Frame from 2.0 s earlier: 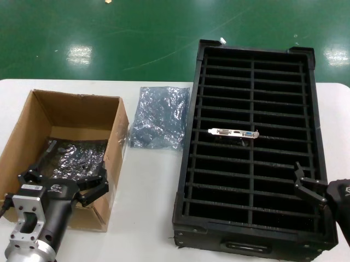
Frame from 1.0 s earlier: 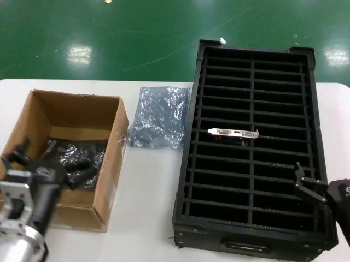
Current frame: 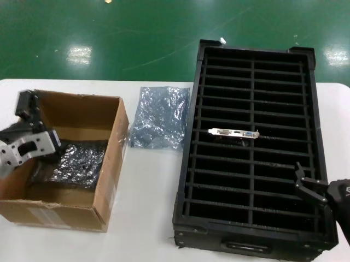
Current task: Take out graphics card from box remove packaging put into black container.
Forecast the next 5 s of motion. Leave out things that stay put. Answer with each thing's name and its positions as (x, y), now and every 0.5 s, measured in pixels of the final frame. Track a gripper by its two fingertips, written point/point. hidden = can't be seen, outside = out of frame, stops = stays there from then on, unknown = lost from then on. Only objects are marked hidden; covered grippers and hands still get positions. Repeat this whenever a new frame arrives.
graphics card: (67, 162) (67, 162) (67, 162) (67, 162) (68, 157) (69, 152) (70, 148) (70, 144) (67, 141) (61, 121) (51, 75)
translucent anti-static bag: (71, 163) (71, 163) (71, 163) (71, 163) (73, 158) (74, 154) (75, 149) (75, 145) (72, 142) (69, 115) (62, 68)
robot's left gripper: (46, 96)/(66, 143) (80, 123)/(84, 170) (84, 140)/(81, 187) (71, 141)/(66, 186) (64, 130)/(65, 171) (66, 131)/(68, 166) (76, 147)/(75, 161) (71, 144)/(71, 151) (66, 137)/(66, 139) (43, 108)/(45, 111) (25, 51)/(28, 54)

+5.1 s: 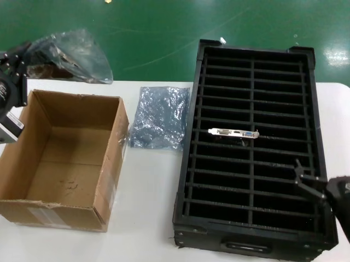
graphics card: (49, 65) (62, 61) (78, 69) (85, 67) (83, 59) (98, 64) (107, 66) (110, 67) (114, 65) (115, 74) (112, 76)
translucent anti-static bag: (60, 59) (72, 56) (87, 66) (91, 65) (90, 55) (102, 59) (108, 63) (109, 62) (112, 61) (117, 70) (115, 69)
robot's left gripper: (24, 45)/(27, 48) (37, 39)/(40, 43) (63, 51)/(66, 54) (68, 49)/(70, 52) (63, 37)/(66, 41) (79, 43)/(81, 46) (89, 47)/(91, 50) (98, 46)/(100, 49) (106, 52)/(108, 55) (102, 60)/(104, 63) (97, 57)/(99, 60)
robot's right gripper: (298, 162)/outside (221, 93)/(275, 63) (154, 84)/(192, 43) (139, 80)/(169, 44) (136, 74)/(148, 59) (135, 68)/(140, 62) (135, 72)/(137, 70) (128, 79)/(132, 74) (128, 82)/(136, 71) (135, 74)/(139, 69) (130, 78)/(139, 67)

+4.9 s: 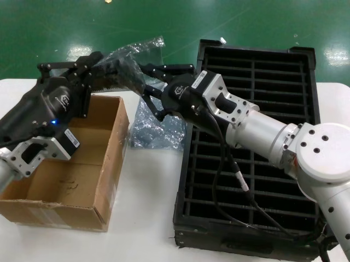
translucent anti-static bag: (115, 68) (116, 73) (117, 71) (114, 70) (116, 72) (119, 74) (113, 75) stops
robot's left gripper: (96, 57)/(98, 60) (106, 58)/(108, 61) (101, 59)/(103, 63) (94, 58)/(96, 61) (91, 57)/(93, 60) (98, 67)/(100, 70) (93, 70)/(95, 73) (92, 68)/(94, 72) (90, 72)/(91, 75) (85, 73)/(87, 76) (82, 72)/(84, 75)
robot's right gripper: (132, 78)/(140, 67) (125, 81)/(136, 65) (130, 75)/(135, 68) (127, 75)/(133, 67) (123, 81)/(138, 61) (126, 78)/(139, 61) (128, 72)/(133, 66) (127, 73)/(133, 66) (126, 74)/(136, 62) (128, 71)/(134, 63) (125, 72)/(130, 65)

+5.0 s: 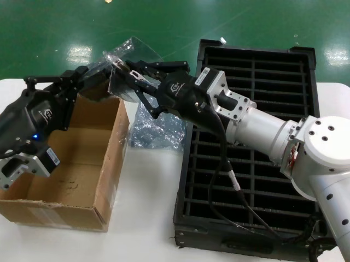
graphics card: (107, 81) (102, 85) (100, 85) (101, 81) (109, 81) (111, 81) (115, 79) (120, 76) (137, 71) (160, 65) (221, 94)
translucent anti-static bag: (110, 74) (105, 78) (102, 79) (102, 78) (109, 77) (107, 75) (106, 71) (103, 67) (97, 61) (85, 56) (77, 25)
robot's left gripper: (82, 72)/(84, 75) (79, 71)/(80, 74) (78, 67)/(79, 70) (80, 59)/(81, 63) (83, 63)/(85, 67) (89, 66)/(91, 69) (88, 62)/(90, 66) (87, 66)/(89, 69) (78, 62)/(79, 65) (65, 54)/(67, 57) (55, 32)/(59, 35)
robot's right gripper: (125, 72)/(130, 65) (124, 75)/(134, 61) (123, 76)/(130, 67) (115, 87)/(127, 70) (117, 85)/(131, 66) (119, 80)/(124, 73) (117, 82)/(122, 76) (129, 78)/(133, 71) (147, 72)/(152, 66) (179, 74)/(183, 68) (233, 98)/(236, 91)

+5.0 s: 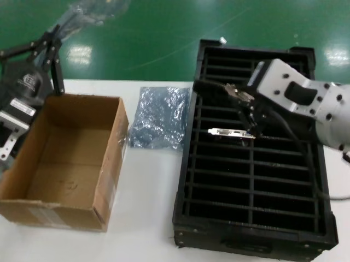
graphics card: (221, 94) (243, 124) (244, 139) (244, 154) (245, 166) (246, 166) (247, 167) (247, 168) (244, 168) (241, 169) (236, 172)
translucent anti-static bag: (77, 25) (95, 33) (105, 39) (115, 44) (125, 49) (129, 50) (134, 50) (138, 50) (136, 50) (133, 50) (131, 50)
robot's left gripper: (55, 32)/(59, 35) (78, 48)/(82, 49) (114, 67)/(117, 68) (115, 70)/(119, 70) (113, 71)/(116, 71) (123, 74)/(127, 75) (127, 76)/(130, 77) (125, 76)/(129, 77) (123, 76)/(126, 77) (122, 77)/(125, 78) (119, 78)/(122, 79)
robot's right gripper: (233, 98)/(236, 91) (248, 123)/(250, 115) (248, 150)/(250, 142) (245, 159)/(246, 152) (244, 160)/(244, 153) (242, 161)/(243, 154) (246, 165)/(246, 158) (248, 162)/(248, 155) (244, 160)/(244, 153) (238, 166)/(237, 159) (237, 171)/(234, 157)

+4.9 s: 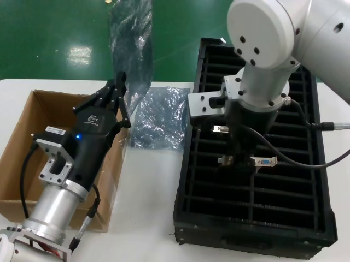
graphics card: (240, 171) (222, 174) (215, 176) (215, 176) (215, 176) (215, 176) (218, 176) (223, 177) (228, 179) stops
translucent anti-static bag: (131, 50) (129, 51) (127, 51) (127, 51) (127, 52) (127, 53) (127, 53) (127, 53) (126, 53) (126, 54) (145, 81)
robot's left gripper: (119, 78)/(123, 79) (116, 78)/(119, 79) (114, 78)/(117, 78) (116, 78)/(120, 78) (115, 80)/(119, 80) (113, 80)/(116, 80) (115, 80)/(118, 81) (114, 80)/(117, 81) (115, 81)/(118, 82) (113, 80)/(116, 81) (133, 101)/(136, 102)
robot's right gripper: (237, 172)/(234, 158) (237, 165)/(232, 141) (238, 154)/(232, 107) (225, 160)/(226, 117) (220, 156)/(222, 130) (230, 157)/(232, 143) (235, 153)/(235, 150) (228, 166)/(228, 164) (238, 172)/(238, 169) (247, 168)/(247, 165) (248, 73)/(250, 70)

